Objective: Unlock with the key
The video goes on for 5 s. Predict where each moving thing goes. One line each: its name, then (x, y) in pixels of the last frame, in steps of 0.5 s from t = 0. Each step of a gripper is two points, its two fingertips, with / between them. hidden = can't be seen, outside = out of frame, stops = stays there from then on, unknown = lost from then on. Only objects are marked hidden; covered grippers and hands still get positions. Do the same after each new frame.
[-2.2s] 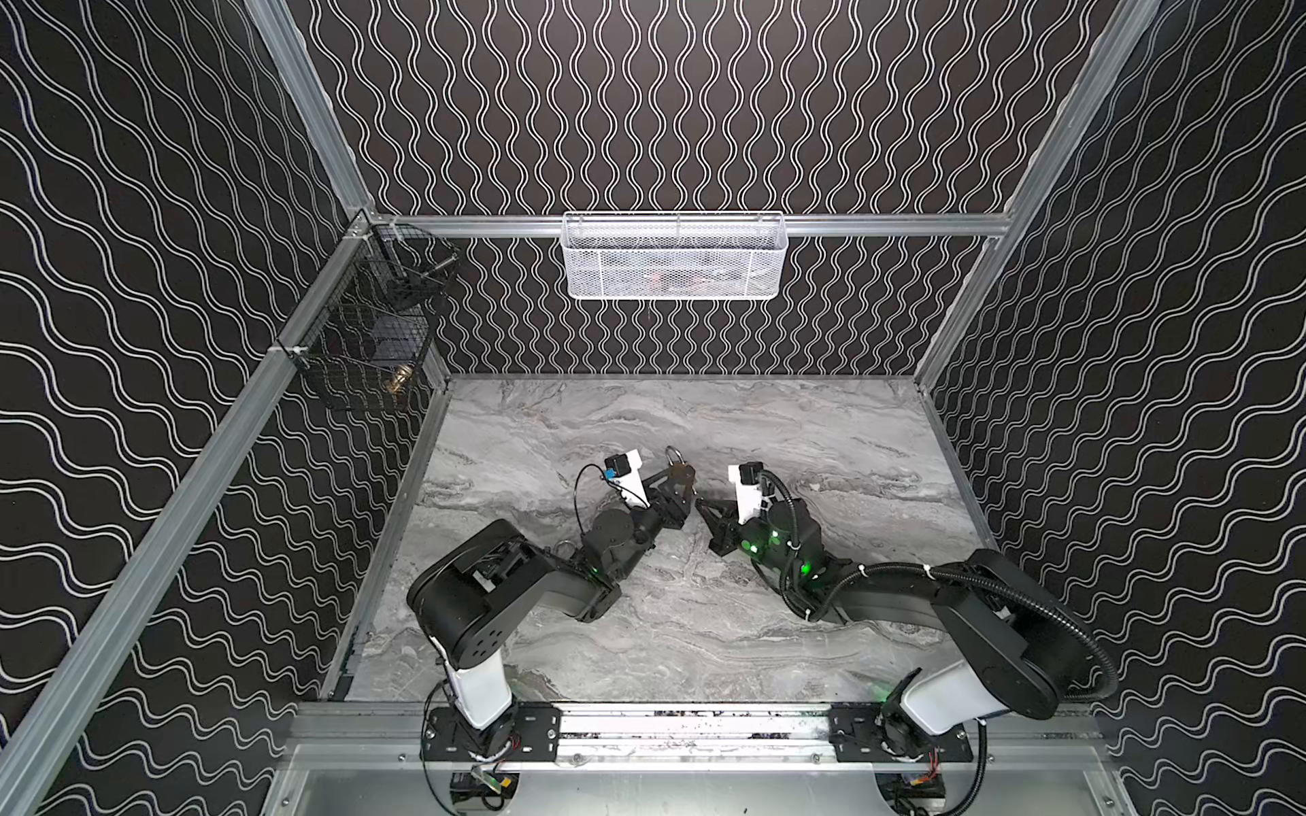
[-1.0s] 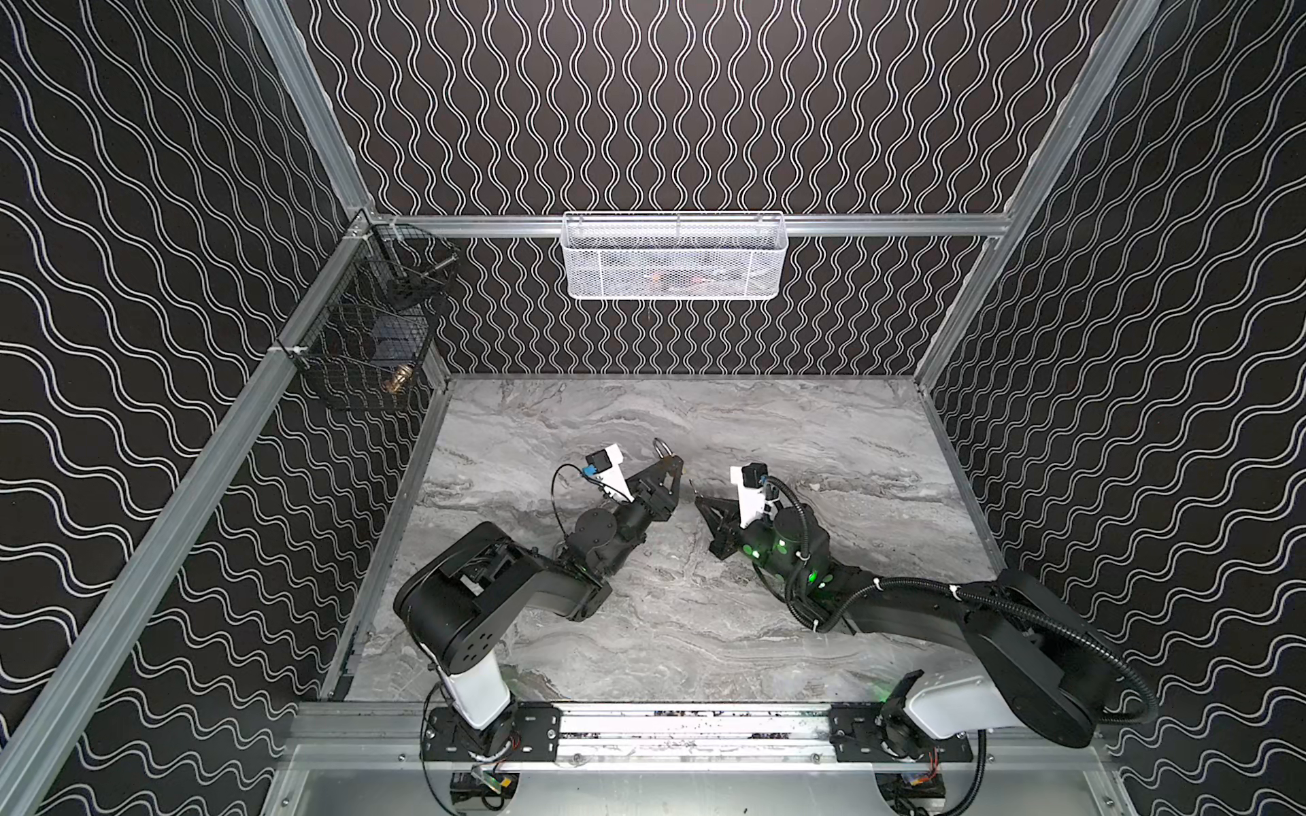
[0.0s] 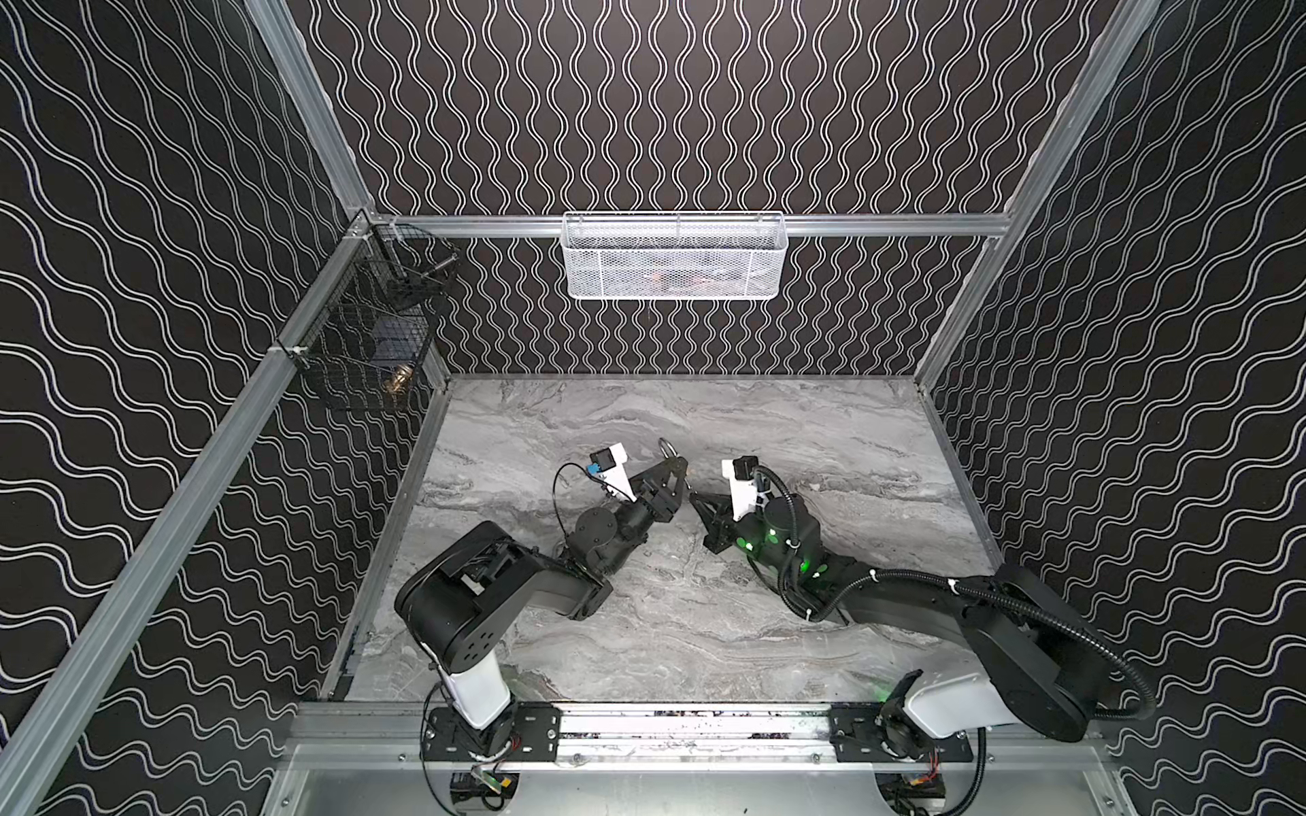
small silver key: (690, 490) (687, 489) (684, 488) (686, 490) (689, 493) (690, 494) (682, 487) (675, 481) stops

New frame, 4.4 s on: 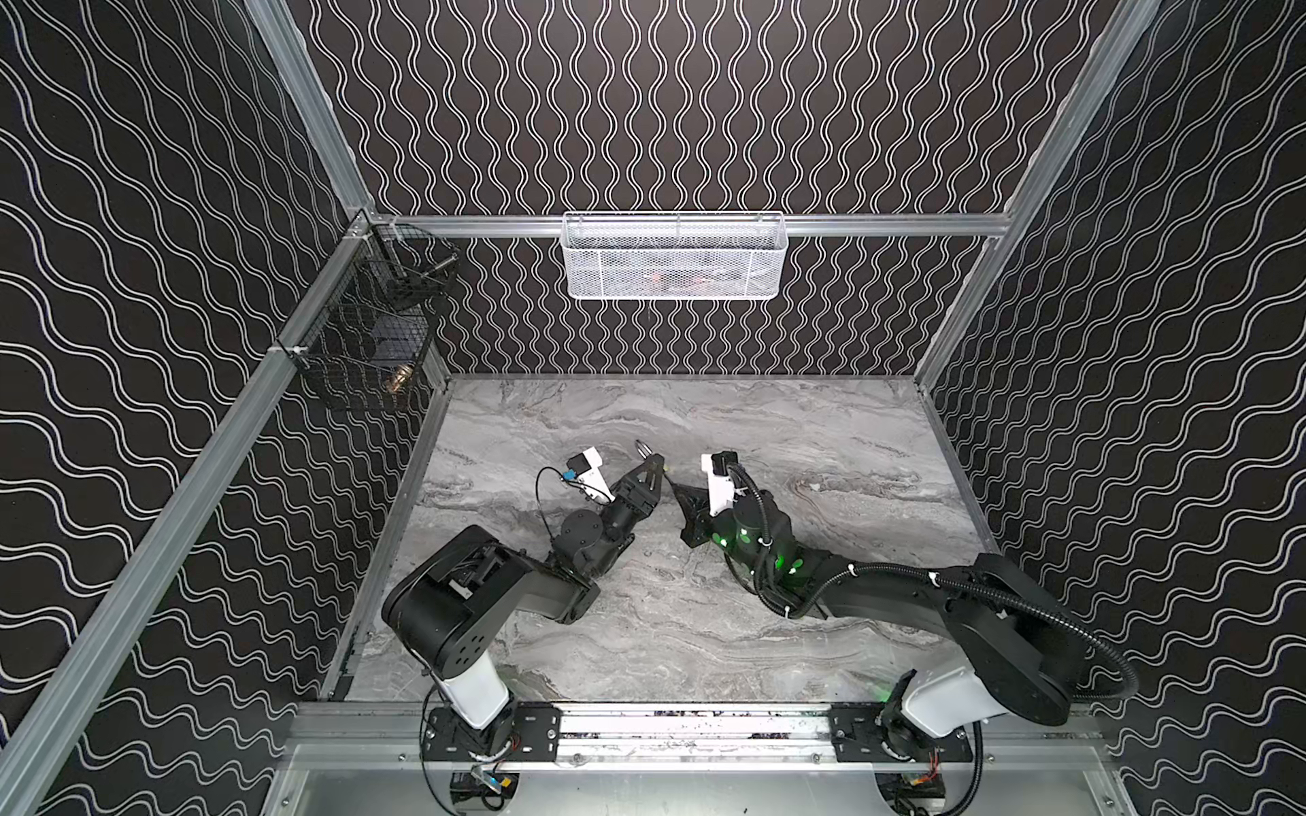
small silver key: (669, 479) (667, 477) (665, 475) (670, 475) (673, 477) (670, 472) (668, 468) (670, 477) (676, 506) (679, 511) (668, 503)
robot's right gripper: (676, 487)/(676, 487) (676, 485)/(677, 485) (672, 481)/(672, 481) (677, 485)/(677, 485) (683, 485)/(683, 485) (677, 479)/(677, 479) (672, 477)/(673, 477) (675, 487)/(675, 487) (683, 518)/(683, 518) (689, 523)/(690, 523) (671, 510)/(671, 510)

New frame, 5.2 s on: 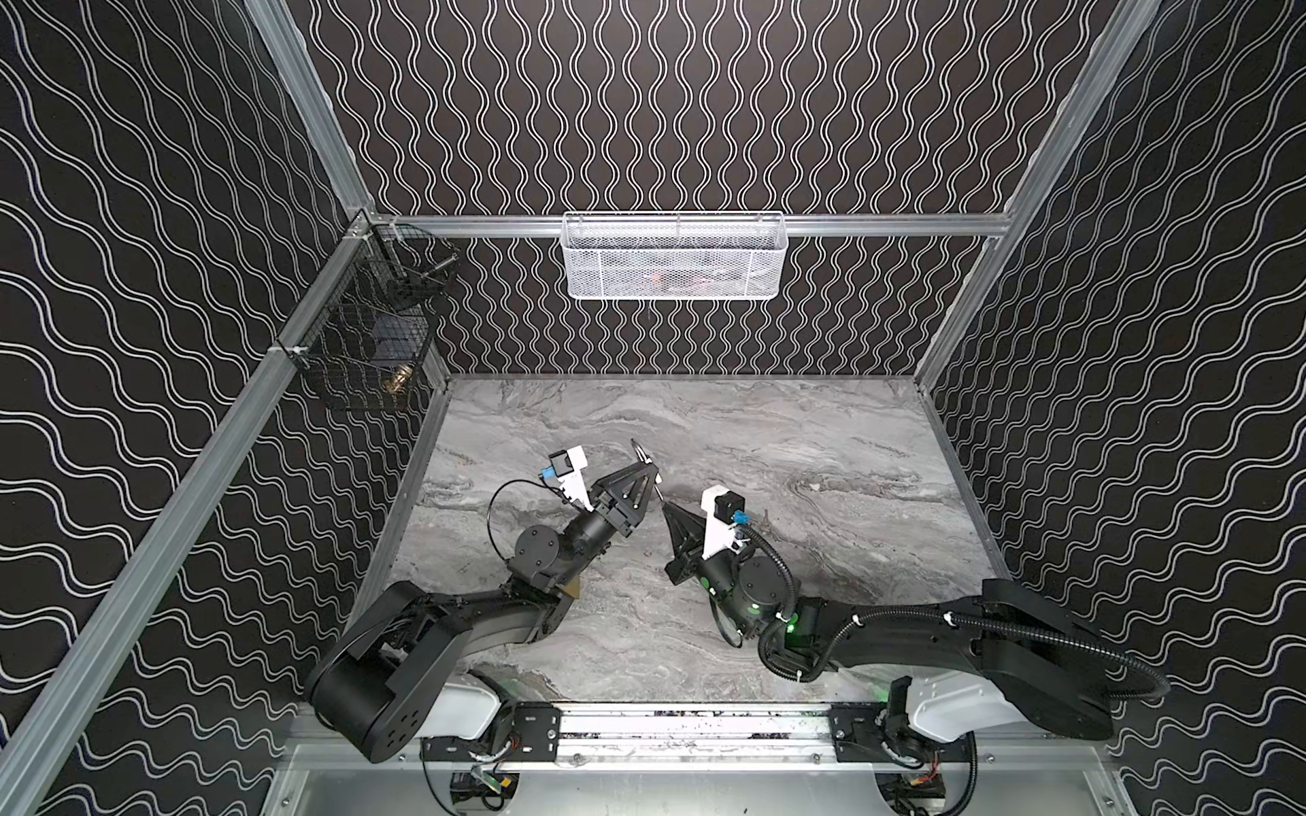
small brass padlock: (645, 463) (644, 463) (643, 463) (642, 462) (641, 459) (634, 460) (625, 462) (616, 463) (602, 475) stops
small silver key: (661, 498) (663, 496) (665, 494) (663, 491) (658, 486) (655, 484) (653, 482) (651, 479) (637, 488) (616, 488) (615, 487)
robot's left gripper: (645, 464)/(653, 467) (645, 463)/(652, 466) (643, 463)/(651, 466) (643, 463)/(651, 466) (641, 461)/(649, 463) (641, 460)/(649, 462) (639, 464)/(647, 465) (619, 469)/(621, 461) (606, 478)/(601, 467) stops
robot's right gripper: (666, 506)/(666, 506) (662, 499)/(662, 499) (670, 501)/(670, 501) (667, 497)/(667, 497) (664, 494)/(664, 494) (662, 492)/(662, 492) (664, 491)/(664, 491) (662, 489)/(662, 489) (645, 496)/(646, 495) (625, 496)/(625, 496) (625, 493)/(626, 493)

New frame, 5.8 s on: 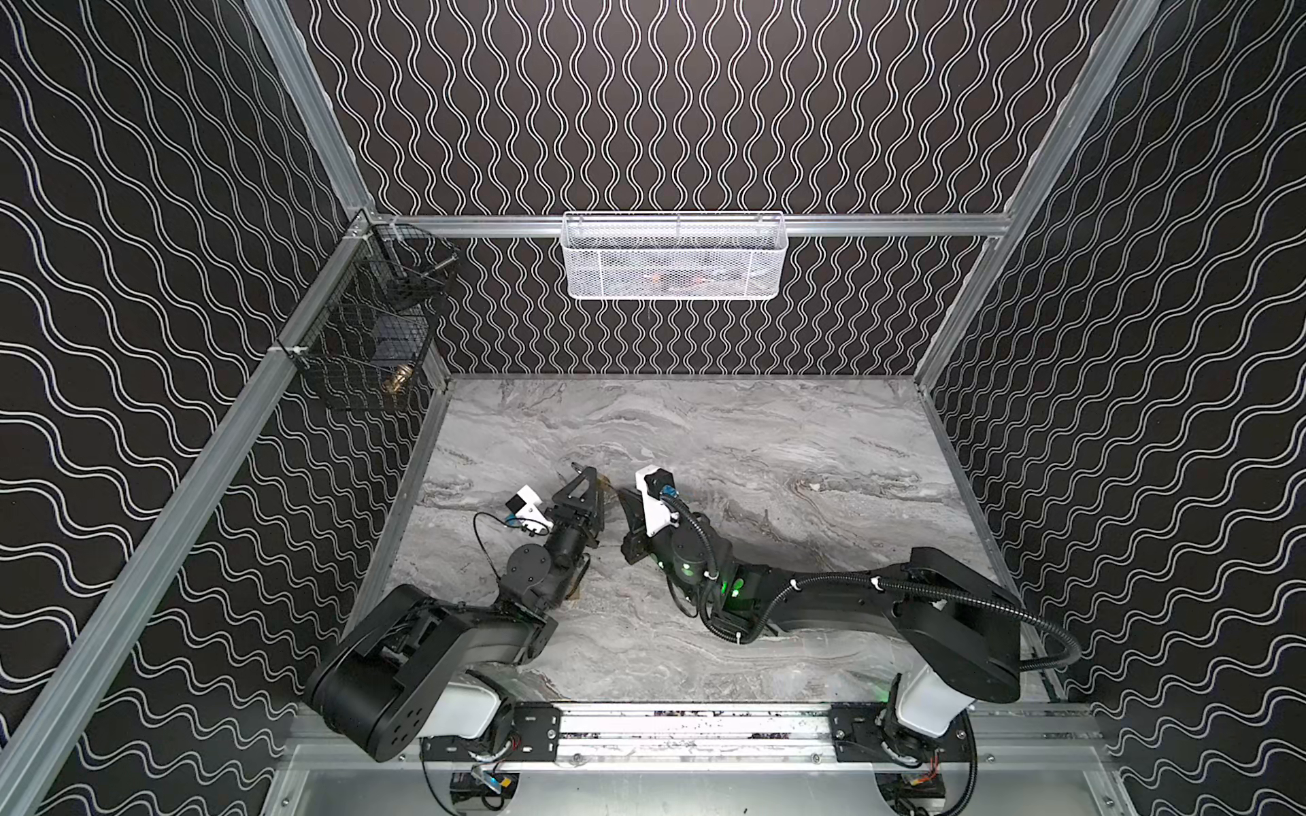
small brass padlock: (594, 477) (592, 477) (592, 476) (608, 470) (618, 467) (627, 459) (637, 451) (643, 468) (638, 481) (621, 483) hidden
small silver key: (612, 486) (611, 487) (610, 486) (628, 482) (637, 479) (645, 473) (651, 469) (652, 492) (654, 508) (655, 512) hidden
robot's left gripper: (599, 482)/(593, 470) (597, 482)/(591, 471) (594, 479)/(590, 468) (616, 474)/(615, 463) (625, 471)/(628, 461) (634, 464)/(635, 453) (645, 457)/(647, 448) (649, 471)/(665, 469) (636, 487)/(653, 487) (614, 488)/(630, 483) (559, 486)/(580, 478)
robot's right gripper: (621, 491)/(621, 491) (617, 494)/(617, 494) (614, 490)/(614, 490) (636, 487)/(636, 487) (644, 487)/(644, 487) (651, 481)/(651, 481) (654, 479)/(654, 479) (658, 495)/(658, 495) (663, 514)/(663, 513) (657, 514)/(657, 514) (626, 541)/(644, 530)

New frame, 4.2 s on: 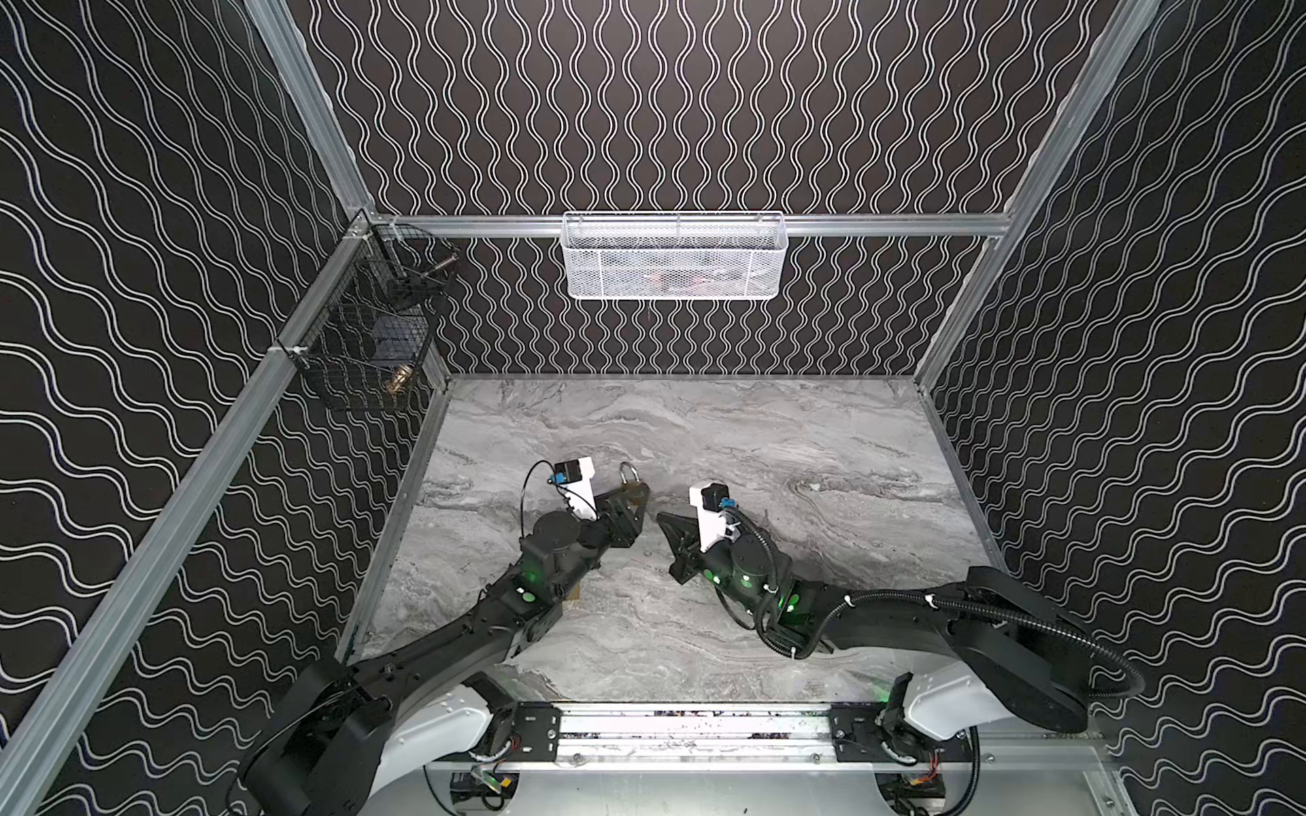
small brass padlock: (635, 486) (614, 481) hidden hidden hidden hidden hidden hidden (579, 500) stops
small silver key: (655, 512) (655, 512) hidden hidden hidden hidden hidden hidden (686, 516) stops
robot's left gripper: (627, 488)/(644, 487) (609, 486)/(625, 480) (551, 504)/(571, 495) (562, 505)/(581, 497) (570, 501)/(589, 493) (565, 509)/(605, 497) (585, 505)/(620, 505) (667, 534)/(679, 551) (679, 522)/(688, 535) (684, 523)/(687, 527) (682, 521)/(682, 521)
robot's right gripper: (660, 514)/(660, 514) (659, 514)/(659, 514) (609, 563)/(628, 547) (610, 569)/(624, 557) (622, 570)/(622, 570) (656, 564)/(656, 563) (669, 544)/(669, 543) (680, 525)/(681, 525) (686, 519)/(686, 518) stops

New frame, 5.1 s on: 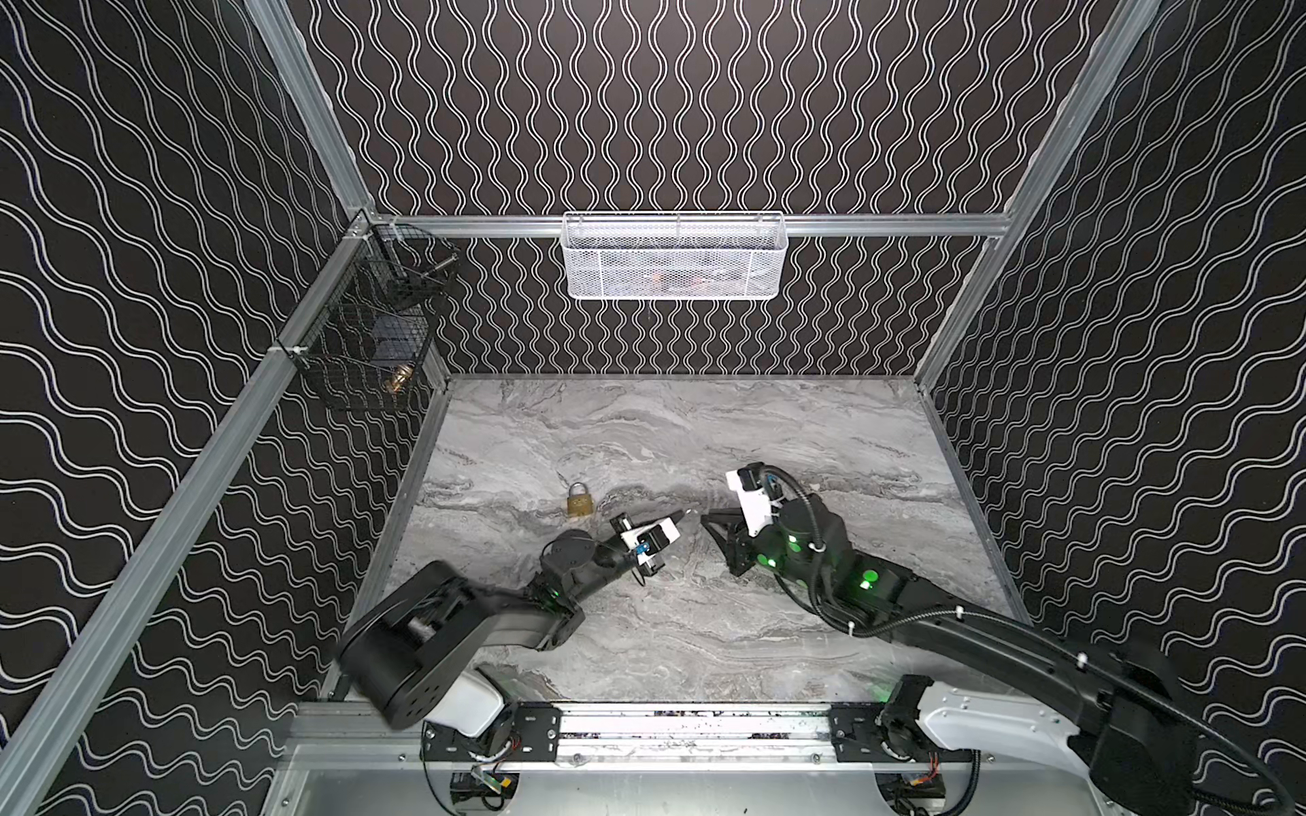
small silver key: (692, 512) (673, 492) (675, 478) (682, 479) (684, 479) (684, 479) (687, 478) (713, 461) (735, 493) (716, 525) (710, 528)
robot's left gripper: (682, 512)/(682, 512) (666, 487)/(666, 487) (655, 449)/(655, 449) (676, 463)/(676, 463) (676, 461)/(676, 461) (675, 460)/(675, 460) (674, 459)/(674, 459) (663, 458)/(639, 477) (552, 434)/(599, 462) (558, 494)/(593, 486) (563, 503)/(593, 496)
robot's right gripper: (703, 517)/(710, 512) (742, 501)/(766, 488) (711, 476)/(733, 446) (691, 497)/(702, 462) (684, 501)/(689, 475) (684, 496)/(686, 485) (684, 491)/(685, 490) (706, 479)/(706, 478) (742, 503)/(743, 502) (715, 538)/(715, 537) (714, 538)/(715, 538)

